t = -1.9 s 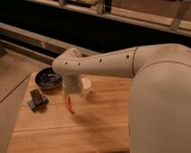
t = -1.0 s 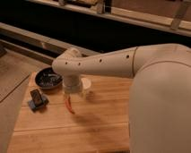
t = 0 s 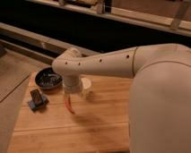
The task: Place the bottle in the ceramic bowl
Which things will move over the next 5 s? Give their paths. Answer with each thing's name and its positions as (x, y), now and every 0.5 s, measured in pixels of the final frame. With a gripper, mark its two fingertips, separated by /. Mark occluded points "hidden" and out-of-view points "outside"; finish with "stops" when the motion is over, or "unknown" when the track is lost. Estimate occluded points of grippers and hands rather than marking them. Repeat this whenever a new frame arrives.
robot's right gripper: (66, 101)/(85, 99) (66, 101)/(85, 99) (66, 101)/(85, 99) (66, 101)/(85, 99) (69, 88)/(87, 89) (72, 75)/(91, 74) (75, 69)/(92, 64) (76, 66)/(93, 61) (76, 46)/(93, 40) (61, 44)/(77, 38) (65, 53)/(81, 47)

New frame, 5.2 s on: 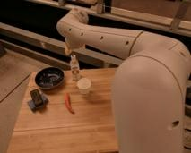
small clear plastic bottle: (75, 68) (75, 68) (75, 68) (75, 68) (75, 68) (77, 67) (77, 60) (75, 53) (65, 47) (51, 45) (45, 48)
robot's right gripper: (67, 54)/(83, 48) (66, 58)/(82, 52) (67, 60)/(83, 55) (67, 60)/(82, 54) (67, 62)/(82, 56) (74, 61)/(78, 60) (76, 55)/(77, 55) (74, 47)/(75, 46) (63, 36)/(65, 35) (47, 34)/(48, 33) (34, 40)/(35, 39)

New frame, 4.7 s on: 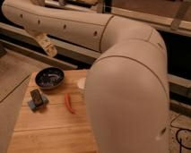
small clear plastic bottle: (45, 44) (44, 51) (43, 58) (45, 61) (48, 64) (50, 66) (50, 67) stops
robot's right gripper: (42, 36)/(43, 35) (30, 41)/(31, 40) (40, 48)/(41, 47) (44, 52)/(45, 51) (48, 55)/(49, 55) (49, 57)/(50, 57) (49, 58)/(50, 57) (48, 59)/(49, 58) (49, 59)/(50, 59) (48, 59)/(49, 59) (46, 60)/(53, 57)

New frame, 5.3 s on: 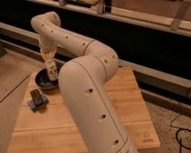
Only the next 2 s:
robot's right gripper: (43, 62)/(56, 56) (42, 63)/(58, 55) (43, 63)/(59, 55) (45, 58)/(61, 50) (45, 56)/(62, 48)

